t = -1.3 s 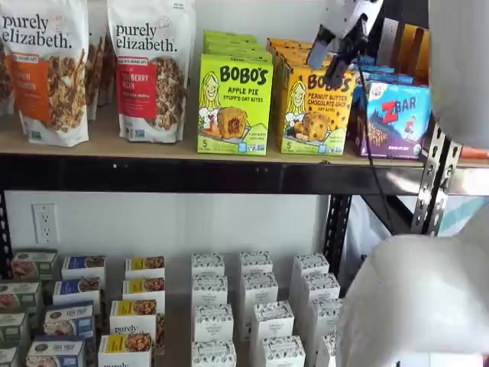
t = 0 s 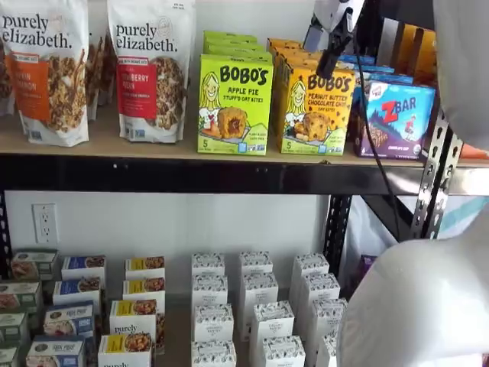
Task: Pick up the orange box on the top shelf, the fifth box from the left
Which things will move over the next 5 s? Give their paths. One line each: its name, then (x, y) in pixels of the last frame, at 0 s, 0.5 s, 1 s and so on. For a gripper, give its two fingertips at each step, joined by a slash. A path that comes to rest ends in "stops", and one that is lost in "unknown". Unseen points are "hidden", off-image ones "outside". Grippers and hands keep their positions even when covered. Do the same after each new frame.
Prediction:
robot gripper: (322, 76)/(309, 50) (323, 75)/(310, 50) (324, 73)/(310, 50) (325, 71)/(311, 50) (322, 75)/(307, 57) (320, 83)/(304, 63) (319, 87)/(304, 67) (319, 91)/(304, 70) (317, 94)/(303, 74) (315, 96)/(302, 76) (312, 97)/(301, 78)

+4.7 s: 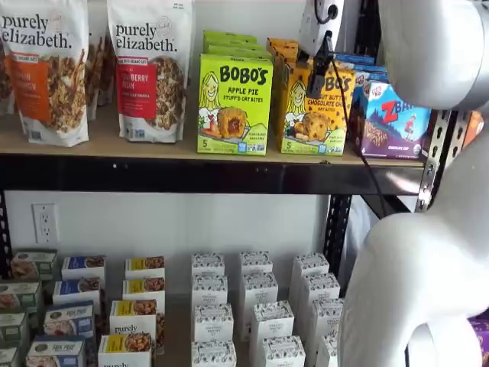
orange Bobo's peanut butter box: (316, 109) (316, 109) (316, 109) (316, 109) (316, 109) (315, 108) (315, 107) (323, 109) (338, 112) (348, 124) (349, 143)
robot gripper: (313, 97)/(301, 76) (311, 97)/(302, 79) (310, 97)/(304, 83) (309, 96)/(303, 84) (307, 96)/(302, 85) (306, 95)/(302, 84) (305, 93)/(301, 82) (314, 94)/(310, 82) (330, 97)/(324, 85) (341, 108)/(335, 95) (342, 130)/(335, 115)

